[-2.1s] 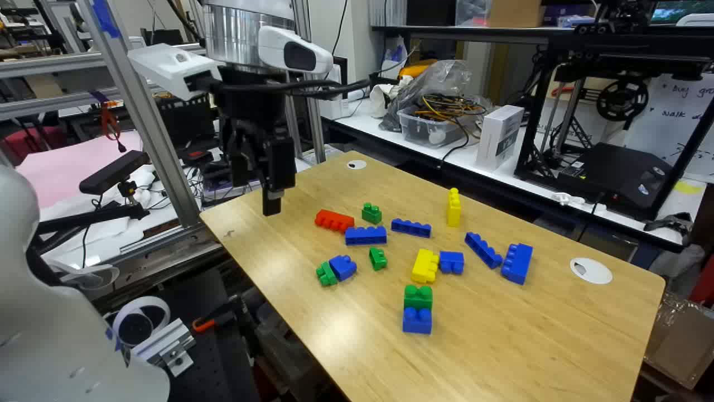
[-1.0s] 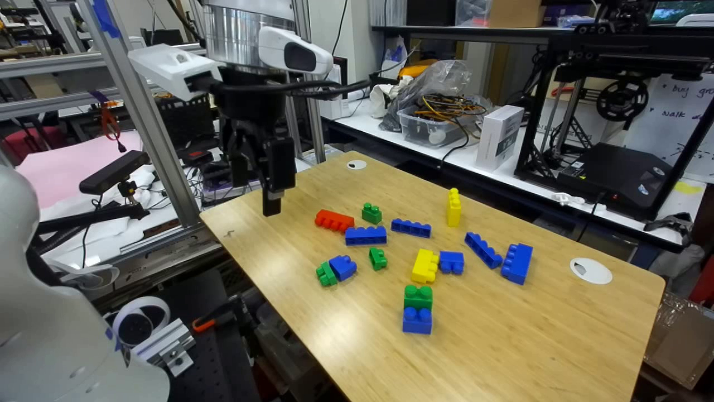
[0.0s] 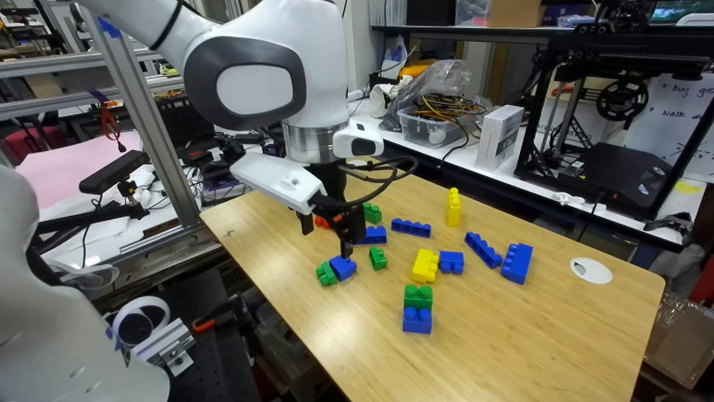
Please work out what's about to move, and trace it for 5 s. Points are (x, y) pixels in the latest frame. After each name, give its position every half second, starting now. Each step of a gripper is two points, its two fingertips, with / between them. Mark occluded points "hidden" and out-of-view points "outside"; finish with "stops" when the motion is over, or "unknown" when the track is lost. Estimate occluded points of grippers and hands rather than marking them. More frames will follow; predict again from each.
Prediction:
gripper: (346, 253)/(310, 233) (378, 263)/(339, 246) (377, 261)/(337, 244) (391, 276)/(351, 259) (417, 282)/(376, 269) (425, 291)/(384, 282) (429, 290)/(390, 285) (433, 291)/(393, 286) (432, 293)/(392, 288) (435, 300)/(396, 297) (438, 301)/(399, 300)

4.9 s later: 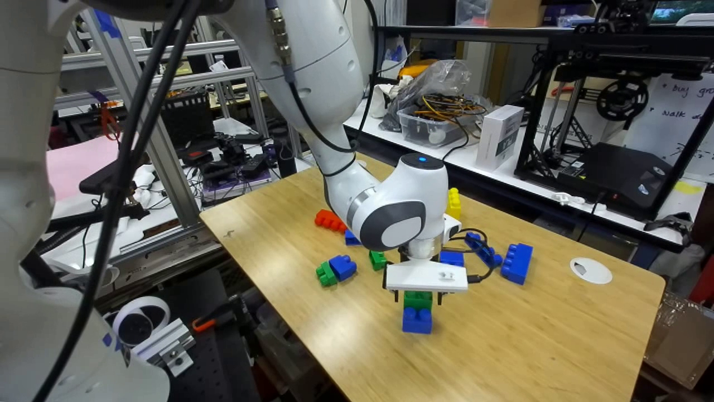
green and blue block stack: (417, 309) (417, 309) (419, 309) (420, 302) (416, 273) (412, 239) (414, 226) (416, 224) (414, 227) (411, 231) (409, 236)
gripper: (437, 300)/(399, 299) (437, 306)/(398, 305) (433, 311)/(403, 310) (434, 310)/(406, 309) (431, 272)/(405, 275) (422, 237)/(398, 241) (426, 224)/(403, 227) (427, 225)/(406, 228) (424, 225)/(403, 226) (423, 236)/(402, 237) (420, 239)/(399, 241)

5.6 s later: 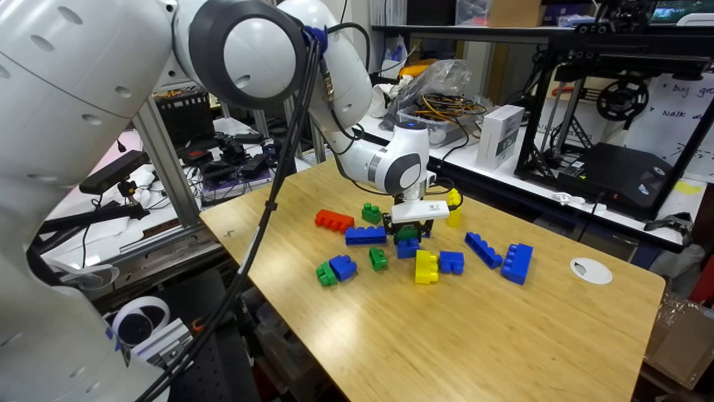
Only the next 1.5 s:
gripper: (418, 240)/(397, 243) (415, 244)/(386, 250) (422, 231)/(392, 238) (414, 232)/(379, 234)

